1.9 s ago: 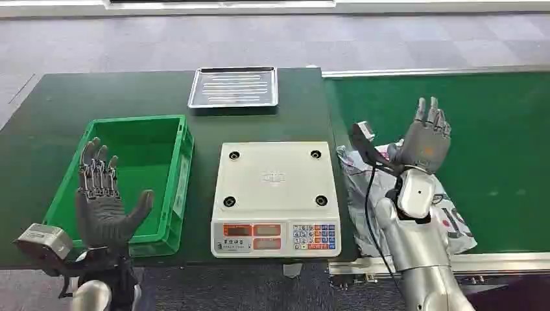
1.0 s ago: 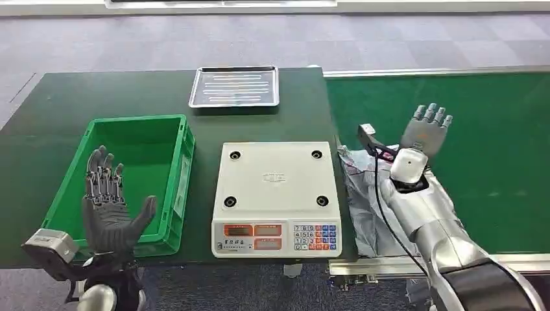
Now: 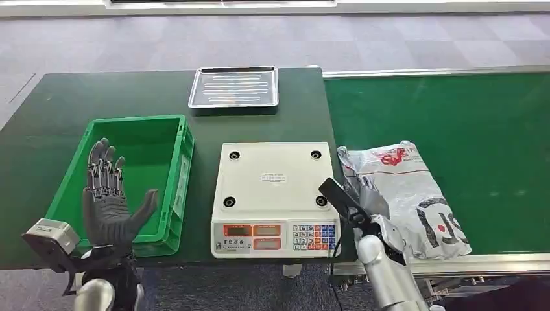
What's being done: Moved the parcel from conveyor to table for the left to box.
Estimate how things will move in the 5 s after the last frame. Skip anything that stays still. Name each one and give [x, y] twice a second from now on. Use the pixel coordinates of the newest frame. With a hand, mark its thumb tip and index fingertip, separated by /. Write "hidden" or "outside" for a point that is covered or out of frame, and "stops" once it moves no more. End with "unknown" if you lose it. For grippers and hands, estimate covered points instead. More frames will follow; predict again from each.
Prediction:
white plastic parcel with black logo: [401, 203] [401, 203] [401, 203] [395, 202] [379, 199] [381, 204] [394, 207] [385, 146] [325, 106] [245, 121] [243, 135]
white plastic parcel with red print: hidden hidden [547, 153] [543, 158] [535, 164] [535, 168] [537, 171] [536, 174] [534, 178] [532, 182] [531, 187]
left robot hand: [153, 192]/[97, 144] [148, 190]/[90, 143] [143, 190]/[85, 145] [137, 191]/[75, 146] [143, 187]/[84, 143] [139, 185]/[80, 140] [126, 195]/[61, 153] [129, 193]/[65, 152] [143, 184]/[82, 141] [156, 176]/[99, 131] [154, 178]/[94, 135]
right robot hand: [350, 194]/[358, 176] [375, 219]/[400, 201] [382, 226]/[409, 202] [355, 224]/[365, 208] [343, 223]/[346, 208] [347, 225]/[354, 211] [372, 201]/[381, 186] [389, 144]/[407, 131] [340, 101]/[356, 88] [265, 102]/[269, 70] [295, 114]/[298, 43]

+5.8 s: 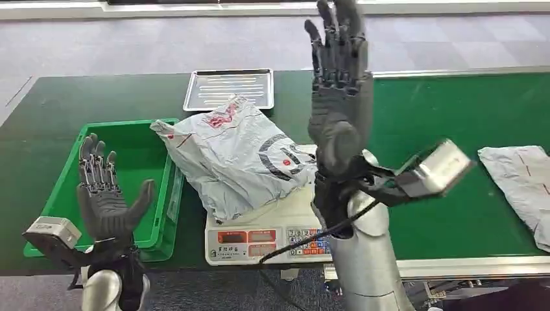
white plastic parcel with black logo: [238, 157] [238, 157] [238, 157] [235, 156] [232, 155] [210, 131] [183, 101] [123, 71] [78, 102] [83, 123] [102, 134]
white plastic parcel with red print: [528, 194] [529, 198] [526, 200] [522, 201] [517, 202] [511, 203] [504, 203] [497, 204] [488, 204] [481, 205] [473, 205]
left robot hand: [150, 183]/[87, 140] [194, 157]/[156, 97] [240, 158]/[244, 105] [247, 165]/[256, 126] [250, 174]/[260, 148] [233, 144]/[233, 124] [210, 104]/[198, 88] [150, 62]/[130, 44] [111, 79]/[91, 62] [115, 96]/[91, 78] [103, 71]/[48, 41]
right robot hand: [344, 133]/[345, 0] [549, 281]/[549, 65] [549, 284]/[542, 61] [549, 286]/[540, 58] [549, 288]/[539, 58] [549, 286]/[543, 68] [549, 284]/[548, 81] [549, 292]/[549, 85] stops

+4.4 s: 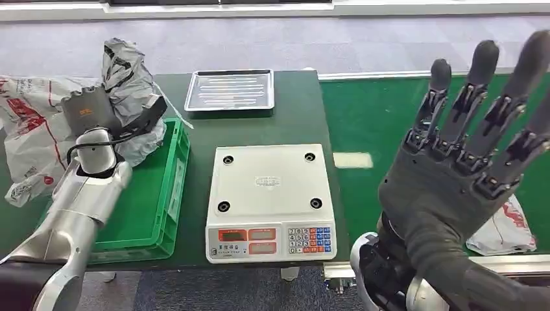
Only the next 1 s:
white plastic parcel with black logo: [79, 121] [98, 132] [117, 142]
white plastic parcel with red print: [482, 204] [474, 205] [466, 205]
left robot hand: [118, 101]/[100, 86] [105, 76]/[57, 48] [93, 51]/[14, 11]

